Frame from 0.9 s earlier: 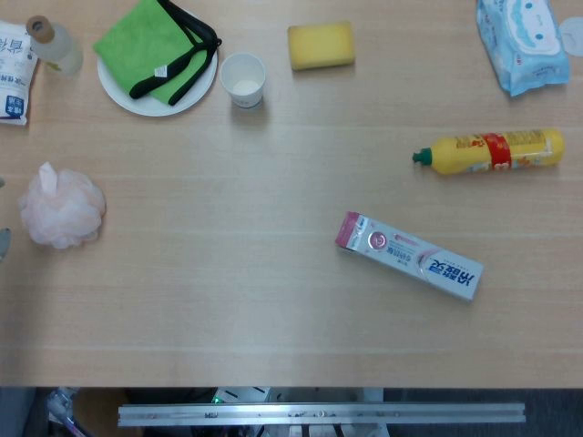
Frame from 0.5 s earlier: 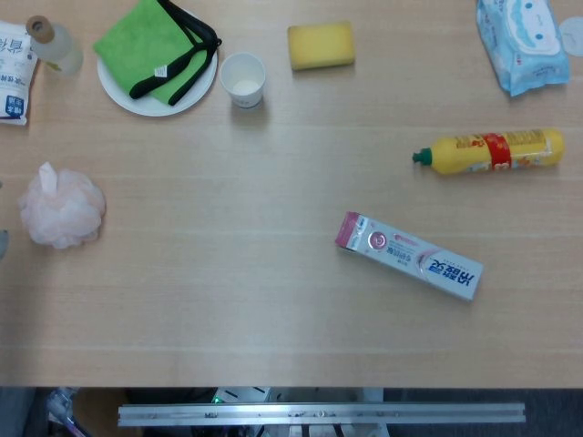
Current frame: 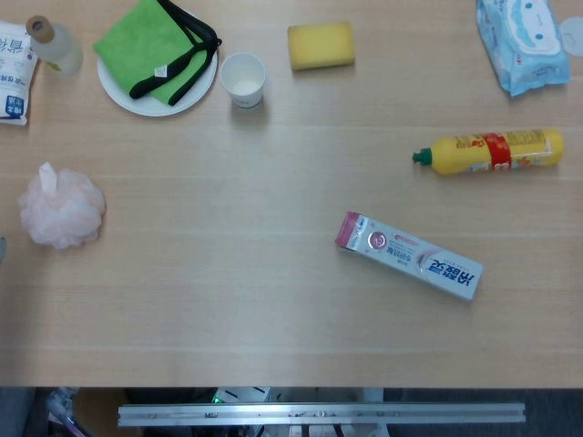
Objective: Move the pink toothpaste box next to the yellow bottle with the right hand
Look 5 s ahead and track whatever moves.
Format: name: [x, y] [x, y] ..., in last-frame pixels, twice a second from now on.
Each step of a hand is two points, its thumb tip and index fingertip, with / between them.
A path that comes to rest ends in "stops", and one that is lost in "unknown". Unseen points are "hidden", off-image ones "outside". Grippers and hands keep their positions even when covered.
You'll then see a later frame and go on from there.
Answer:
pink toothpaste box: [410, 256] [410, 256] [410, 256] [410, 256] [410, 256] [410, 256] [410, 256] [412, 253] [421, 239] [444, 211] [459, 194]
right robot hand: outside [510, 269]/[513, 210] [473, 281]/[469, 216] [439, 292]/[428, 227] [435, 293]/[426, 227] [430, 294]/[422, 231] [427, 294]/[418, 234] [429, 286]/[422, 236] [441, 273]/[432, 221] [470, 244]/[459, 189] [490, 222]/[470, 167]

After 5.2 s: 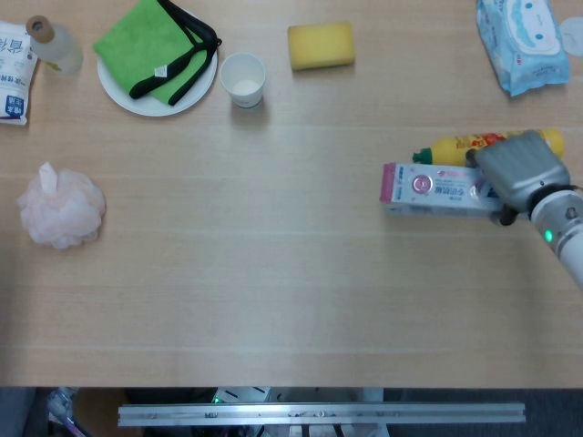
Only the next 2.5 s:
pink toothpaste box: [461, 191] [489, 173] [498, 164] [478, 196] [464, 217] [464, 218]
floral toothpaste tube: hidden [374, 185] [367, 186] [362, 187] stops
right robot hand: [494, 217]/[469, 162] [507, 194]/[480, 144] [513, 185]/[485, 134] [516, 213]/[481, 155] [519, 237]/[486, 171] [540, 239]/[524, 159]

